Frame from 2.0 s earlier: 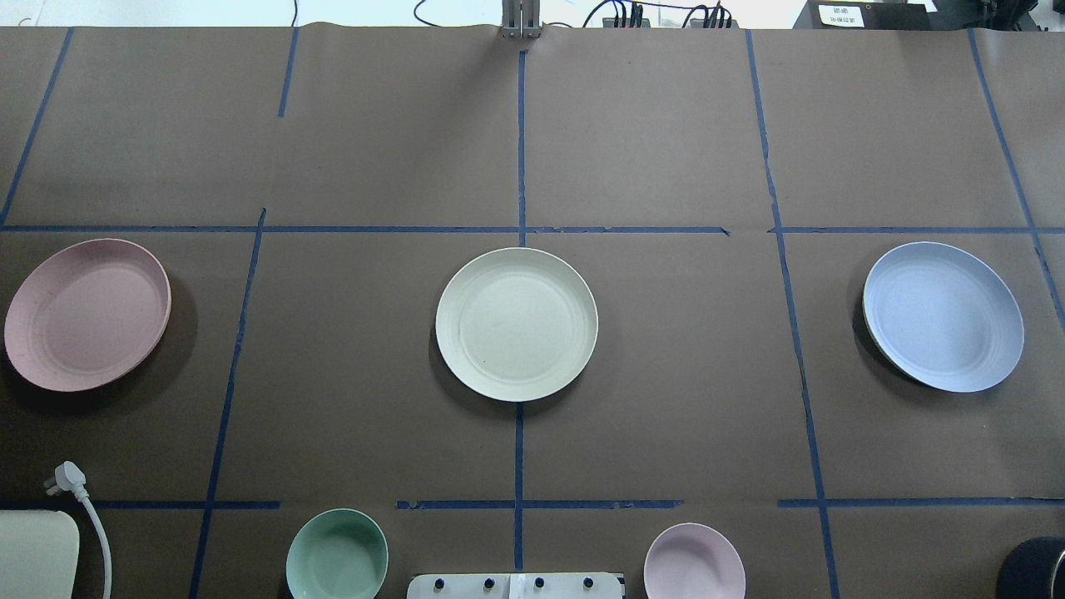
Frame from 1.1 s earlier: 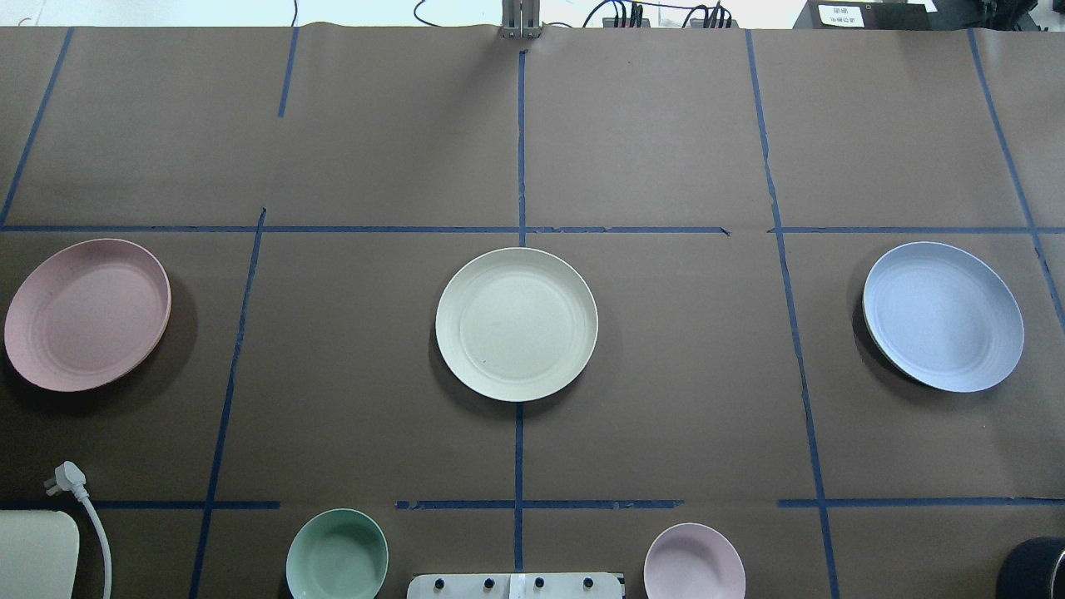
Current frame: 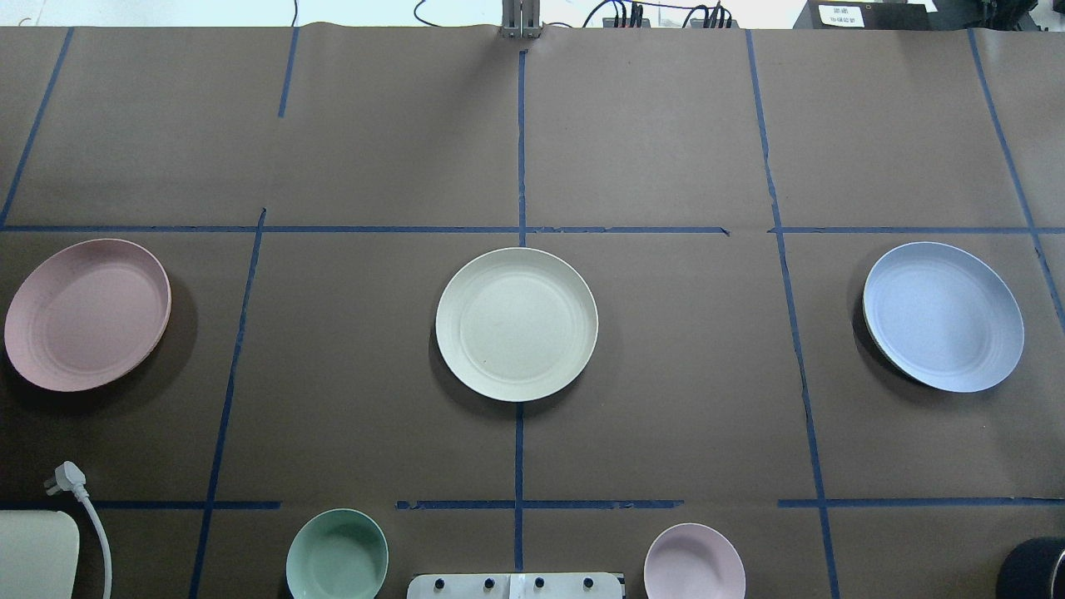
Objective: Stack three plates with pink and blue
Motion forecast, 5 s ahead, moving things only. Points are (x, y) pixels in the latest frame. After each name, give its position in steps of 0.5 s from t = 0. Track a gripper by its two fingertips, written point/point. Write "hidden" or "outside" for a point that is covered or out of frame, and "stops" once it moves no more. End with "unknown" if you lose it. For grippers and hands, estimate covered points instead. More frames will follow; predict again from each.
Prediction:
pink plate: (87, 314) (87, 314) (115, 303) (163, 285) (211, 267) (307, 272) (446, 298) (508, 313) (512, 318) stops
robot's left gripper: outside outside/(30, 311) outside/(28, 316) (23, 325)/(27, 325) (93, 293)/(95, 292) (236, 261)/(238, 261) (385, 292)/(388, 291) (435, 322)/(438, 321) (391, 313)/(430, 309) (212, 247)/(275, 256) outside

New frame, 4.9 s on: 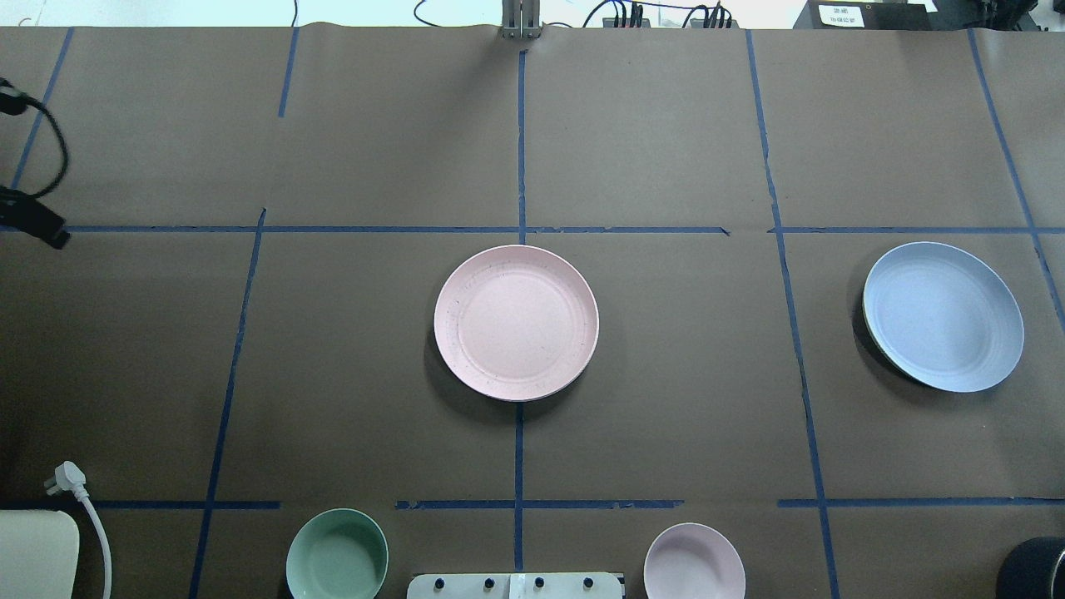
blue plate: (943, 316) (943, 316) (943, 316) (943, 316) (943, 317) (934, 323) (925, 329) (833, 292) (728, 249) (586, 278) (525, 308)
robot's left gripper: outside/(62, 242) outside outside stops
robot's right gripper: outside outside outside (1042, 319)/outside (992, 312)/(1041, 317) (982, 325)/(1003, 326) (978, 328)/(984, 328) (943, 297)/(946, 298) (808, 257)/(811, 259) (657, 287)/(661, 289) (586, 328)/(589, 329)

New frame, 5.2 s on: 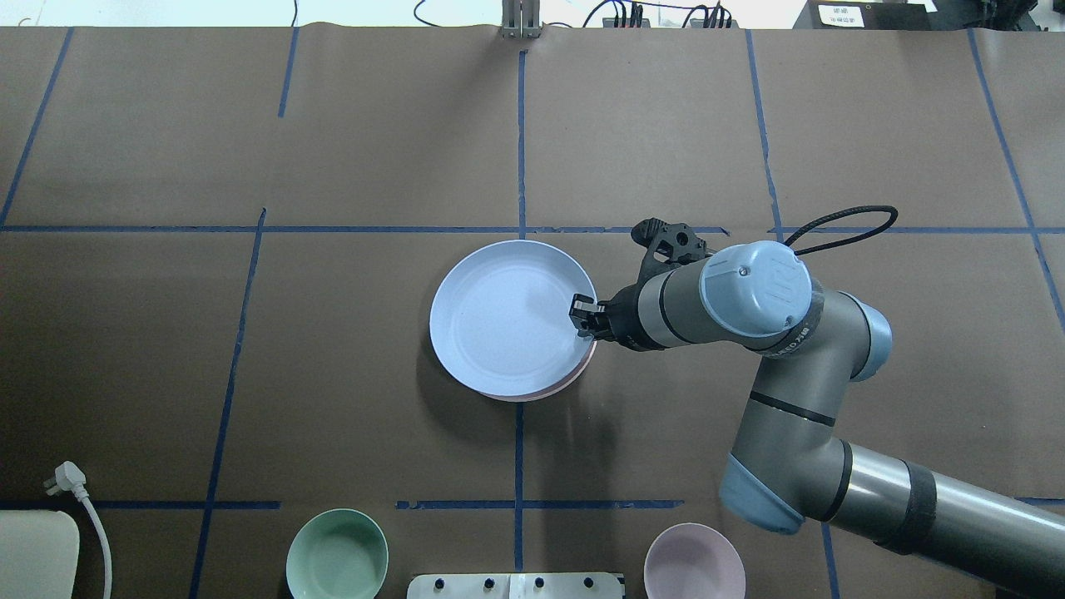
robot's right gripper: (583, 331)/(587, 332) (595, 310)/(637, 324) (689, 249)/(750, 257) (939, 215)/(999, 207) outside outside outside outside outside stops

